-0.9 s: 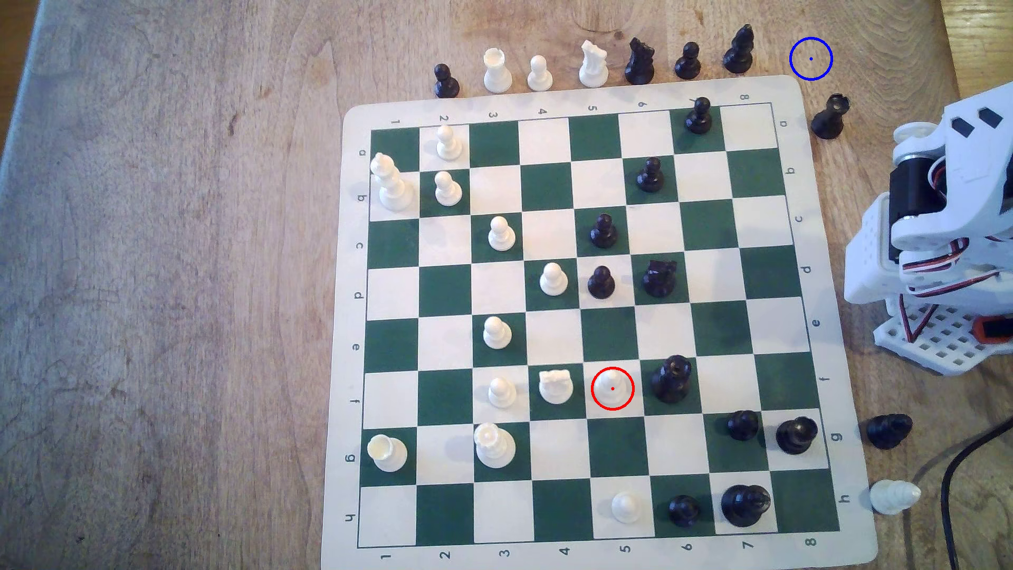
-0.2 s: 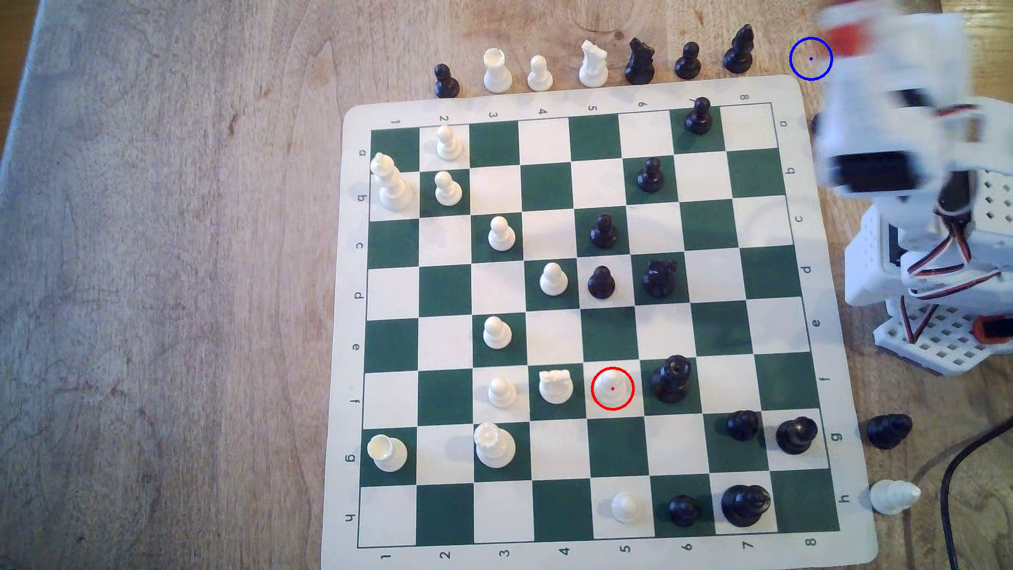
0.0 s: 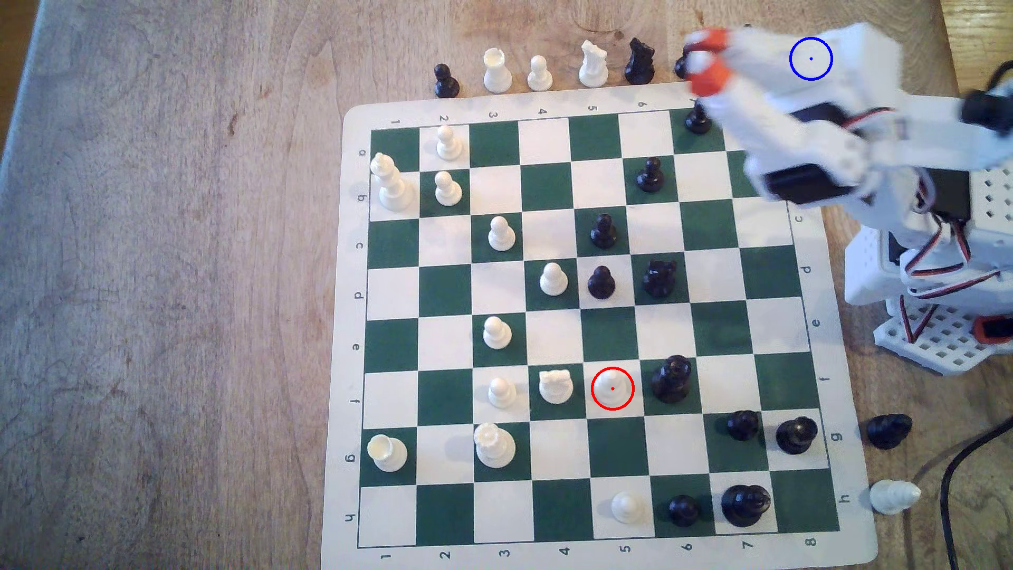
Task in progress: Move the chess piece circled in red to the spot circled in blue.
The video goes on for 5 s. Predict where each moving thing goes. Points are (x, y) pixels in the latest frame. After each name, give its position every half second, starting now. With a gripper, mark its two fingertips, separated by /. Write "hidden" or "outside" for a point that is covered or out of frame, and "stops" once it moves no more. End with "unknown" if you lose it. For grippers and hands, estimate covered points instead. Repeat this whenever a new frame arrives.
white pawn: (611, 385) (611, 385) (611, 385) (611, 385) (611, 385) (611, 385) (611, 385) (608, 371) (600, 301) (717, 90) (803, 25)
gripper: (663, 79)/(664, 77) (619, 234)/(619, 234) (661, 358)/(653, 338) (645, 381)/(635, 359) (610, 389)/(599, 362) (612, 393)/(602, 369) (610, 394)/(603, 376) (616, 398)/(611, 387) (622, 348)/(619, 336) (740, 67)/(747, 57) (822, 19)/(832, 15)

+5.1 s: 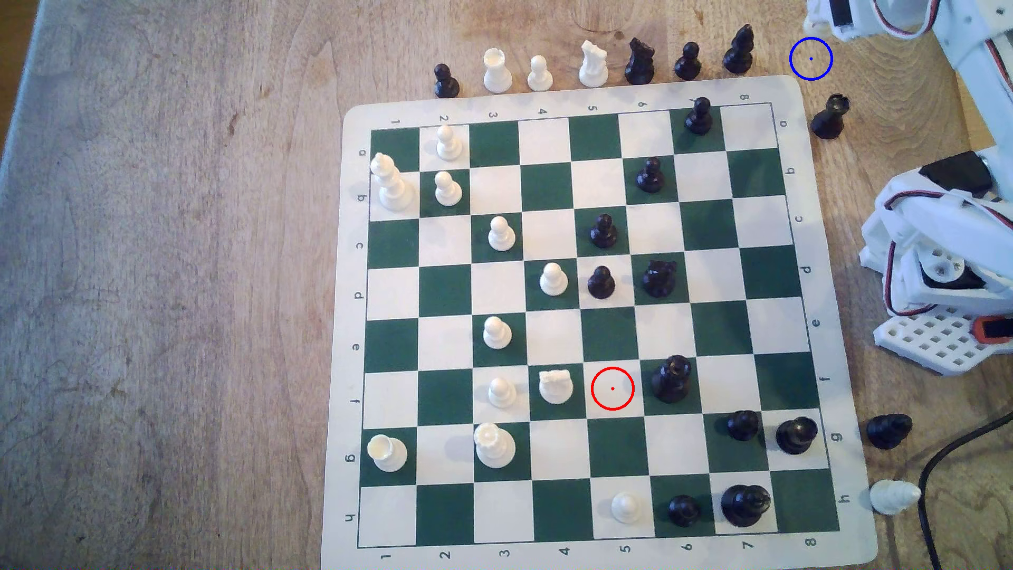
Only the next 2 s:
white pawn: (817, 21) (819, 31) (809, 55) stops
gripper: (821, 13)/(831, 9) (820, 26)/(830, 23) (809, 39)/(818, 36) (802, 42)/(811, 38) (813, 52)/(843, 39)

